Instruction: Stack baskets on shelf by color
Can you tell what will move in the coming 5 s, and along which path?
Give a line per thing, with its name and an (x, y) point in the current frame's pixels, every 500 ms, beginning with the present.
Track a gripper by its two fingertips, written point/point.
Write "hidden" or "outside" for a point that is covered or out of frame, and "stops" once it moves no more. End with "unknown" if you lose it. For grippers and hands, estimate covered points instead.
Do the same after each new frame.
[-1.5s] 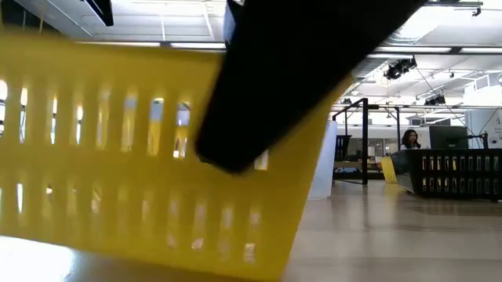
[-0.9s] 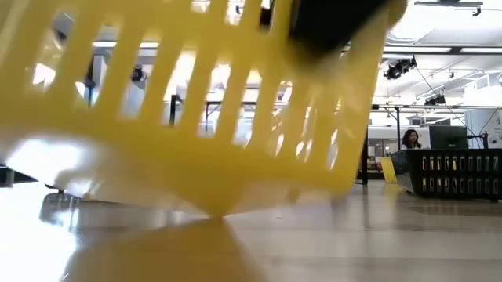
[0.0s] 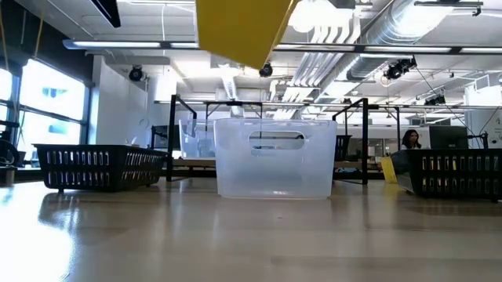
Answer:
yellow slotted basket: (245, 22) (264, 19) (284, 16) (279, 52) (279, 78) (290, 77) (293, 62) (279, 75) (274, 105) (279, 129) (279, 132)
robot's left gripper: (116, 10)/(114, 1) (140, 15)/(142, 12) (163, 18)/(167, 18) (163, 25)/(166, 26) (162, 28)/(166, 30) (159, 34)/(164, 35) (157, 38)/(162, 40) stops
robot's right gripper: outside outside (294, 5)/(294, 5) (286, 54)/(286, 54) (288, 77)/(288, 77) (303, 72)/(303, 72) (305, 68)/(305, 68) (284, 77)/(284, 77) (281, 109)/(281, 109) (287, 128)/(287, 128) (288, 128)/(288, 128)

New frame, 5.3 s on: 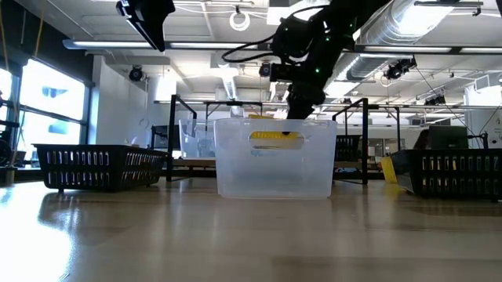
yellow slotted basket: (275, 132) (275, 143) stops
robot's right gripper: (285, 134)/(285, 134) (285, 142)/(285, 142) (286, 142)/(286, 142) (286, 142)/(286, 142) (286, 142)/(286, 142) (285, 134)/(285, 133) (290, 112)/(291, 113) (314, 77)/(316, 80) (384, 64)/(384, 70) (469, 77)/(461, 88) (469, 143)/(463, 146)

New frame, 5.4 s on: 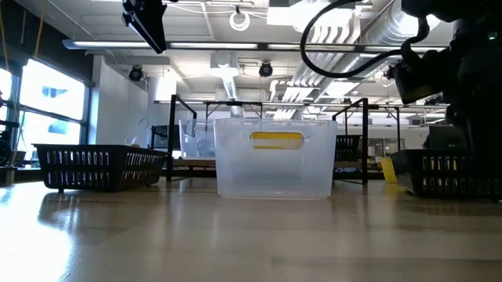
black slotted basket: (450, 174) (436, 149) (402, 100) (333, 81) (332, 95) (331, 109) (331, 123) (333, 132) (333, 135) (333, 141) (333, 146)
robot's right gripper: (490, 176)/(486, 177) (456, 133)/(456, 133) (417, 71)/(417, 71) (344, 70)/(344, 70) (337, 91)/(337, 91) (343, 103)/(343, 103) (343, 121)/(343, 121) (343, 126)/(343, 126) (340, 126)/(340, 126) (339, 121)/(337, 120) (344, 115)/(343, 114)

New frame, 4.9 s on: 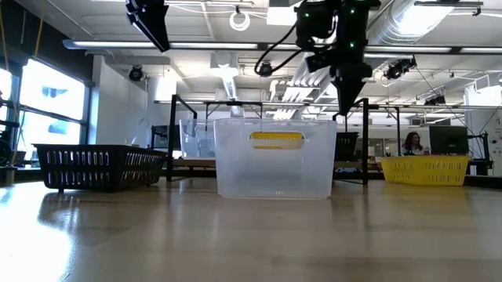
yellow slotted basket: hidden hidden hidden hidden hidden hidden hidden (151, 49) (167, 24) (190, 31) (202, 57)
robot's left gripper: (164, 41)/(167, 39) (133, 55)/(139, 55) (99, 86)/(111, 88) (90, 122)/(106, 124) (84, 144)/(102, 145) (95, 152)/(98, 152) (105, 132)/(105, 132) (127, 59)/(127, 59) (153, 6)/(153, 6) (175, 25)/(175, 25) (189, 54)/(189, 54)
robot's right gripper: (343, 115)/(342, 114) (342, 110)/(342, 110) (347, 109)/(345, 108) (348, 92)/(346, 91) (347, 90)/(345, 89) (345, 90)/(343, 89) (344, 89)/(342, 89) (342, 85)/(341, 85) (336, 68)/(334, 70) (313, 16)/(310, 22) outside

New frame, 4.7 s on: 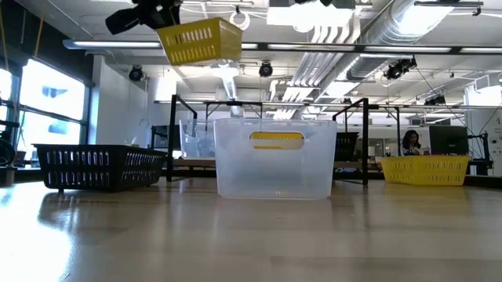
yellow slotted basket: (200, 42) (204, 67) (208, 71) (213, 70) (218, 69) (223, 68) (223, 69) (232, 74) (233, 78) (249, 78) (276, 76)
robot's left gripper: (183, 37)/(183, 37) (186, 61)/(186, 61) (184, 65)/(184, 65) (191, 63)/(191, 63) (197, 64)/(197, 64) (202, 62)/(202, 62) (202, 63)/(202, 63) (212, 58)/(212, 58) (211, 58)/(215, 56) (207, 60)/(221, 51) (206, 42)/(216, 33)
robot's right gripper: outside outside outside (214, 14)/(215, 19) (224, 36)/(226, 40) (226, 32)/(228, 35) (229, 31)/(231, 36) (236, 66)/(238, 69) (242, 72)/(243, 72) (266, 58)/(266, 58) (294, 62)/(294, 62)

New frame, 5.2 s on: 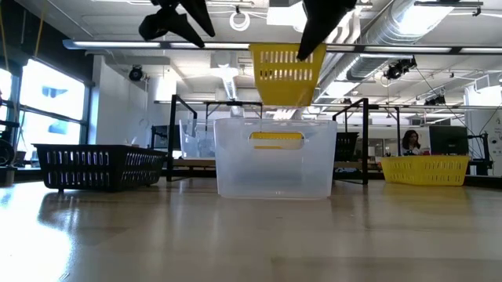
yellow slotted basket: (286, 74) (282, 79) (278, 84) (276, 109) (275, 122) (276, 130) (276, 135) (276, 140) stops
robot's right gripper: (302, 59)/(302, 59) (303, 46)/(303, 46) (289, 78)/(289, 78) (286, 105)/(286, 105) (286, 116)/(286, 116) (287, 123)/(287, 123) (286, 123)/(286, 122) (285, 101)/(287, 101) (294, 86)/(301, 92) (309, 113)/(320, 118) (312, 151)/(323, 154)

